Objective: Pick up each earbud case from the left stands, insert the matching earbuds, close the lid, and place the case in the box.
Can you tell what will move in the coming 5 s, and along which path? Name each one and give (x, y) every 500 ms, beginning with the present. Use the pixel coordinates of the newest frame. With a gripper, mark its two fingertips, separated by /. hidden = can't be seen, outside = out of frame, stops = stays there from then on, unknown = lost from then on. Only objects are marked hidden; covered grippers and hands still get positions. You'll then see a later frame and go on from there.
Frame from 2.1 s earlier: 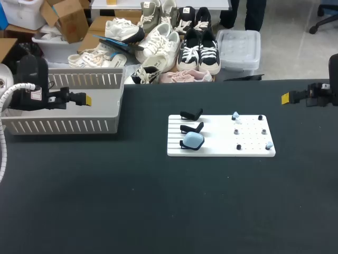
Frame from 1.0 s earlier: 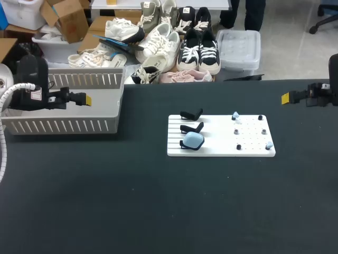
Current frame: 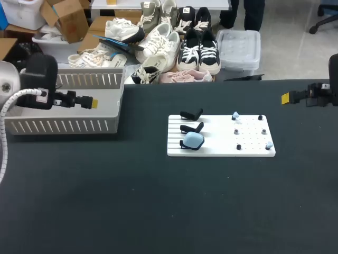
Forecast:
robot's left gripper: (72, 100)/(96, 104) (98, 92)/(114, 109) (129, 94)/(132, 120) (149, 97)/(148, 122) (162, 107)/(163, 130) (176, 119)/(178, 143) (182, 125)/(184, 147) (185, 130)/(186, 151) (188, 132)/(189, 151) (189, 133)/(191, 149) (190, 134)/(191, 147)

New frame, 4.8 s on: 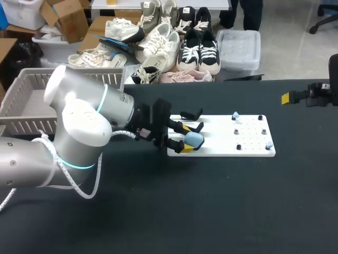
light blue earbud case: (193, 140) (193, 140) (193, 139) (193, 138) (192, 131) (197, 119) (204, 110) (212, 110) (220, 110) (227, 111) (226, 113)
robot's left gripper: (189, 134)/(191, 149) (190, 136)/(191, 147) (191, 137)/(191, 146) (191, 138)/(191, 144) (189, 131)/(190, 137) (190, 120)/(191, 127) (202, 109)/(203, 115) (215, 103)/(217, 110) (222, 107)/(223, 114) (223, 111)/(224, 118) (222, 113)/(223, 121)
robot's right gripper: (284, 100)/(306, 102) (284, 100)/(306, 102) (284, 100)/(306, 102) (284, 100)/(306, 102) (284, 100)/(306, 102) (278, 103)/(301, 103) (254, 110)/(275, 106) (239, 117)/(259, 113) (235, 117)/(254, 111) stops

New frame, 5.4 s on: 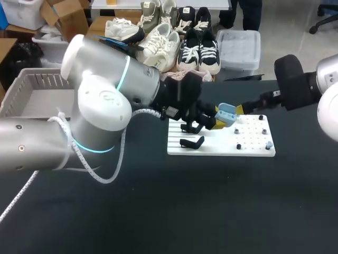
light blue earbud case: (226, 115) (220, 106) (219, 103) (219, 106) (220, 109) (220, 113) stops
robot's left gripper: (223, 117)/(223, 125) (218, 108)/(219, 116) (217, 104)/(218, 111) (221, 108)/(222, 116) (221, 111)/(222, 119) (221, 115)/(222, 123) (217, 116)/(219, 123) stops
robot's right gripper: (237, 112)/(257, 107) (254, 112)/(275, 107) (265, 122)/(286, 118) (268, 122)/(290, 119) (272, 122)/(294, 119) (272, 123)/(295, 120) (270, 122)/(292, 119) (272, 126)/(294, 121) (275, 135)/(295, 120) (272, 148)/(290, 130) (264, 150)/(285, 135)

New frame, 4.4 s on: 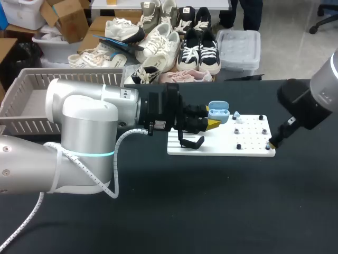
robot's right gripper: (272, 144)/(291, 128) (264, 149)/(285, 133) (261, 151)/(283, 136) (261, 151)/(284, 137) (262, 152)/(286, 138) (265, 153)/(289, 139) (260, 153)/(284, 140) (261, 153)/(285, 140) (262, 153)/(285, 140) (263, 153)/(288, 140) (262, 153)/(289, 140)

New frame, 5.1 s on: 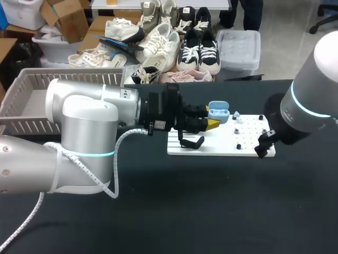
robot's right gripper: (262, 154)/(290, 141) (263, 153)/(286, 141) (262, 153)/(290, 138) (260, 153)/(288, 137) (259, 153)/(287, 138) (262, 151)/(284, 140) (266, 149)/(279, 142) (267, 149)/(277, 144) (267, 148)/(276, 144) stops

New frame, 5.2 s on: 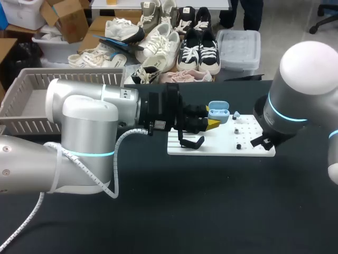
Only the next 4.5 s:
light blue earbud: hidden hidden hidden hidden hidden hidden hidden (262, 118) (247, 111) (232, 103)
robot's right gripper: (269, 146)/(274, 144) (270, 145)/(274, 143) (271, 146)/(276, 144) (271, 146)/(276, 144) (276, 150)/(281, 149) (278, 148)/(284, 149) (274, 139)/(280, 141) (261, 120)/(267, 123) (243, 108)/(249, 111) (229, 102)/(235, 105)

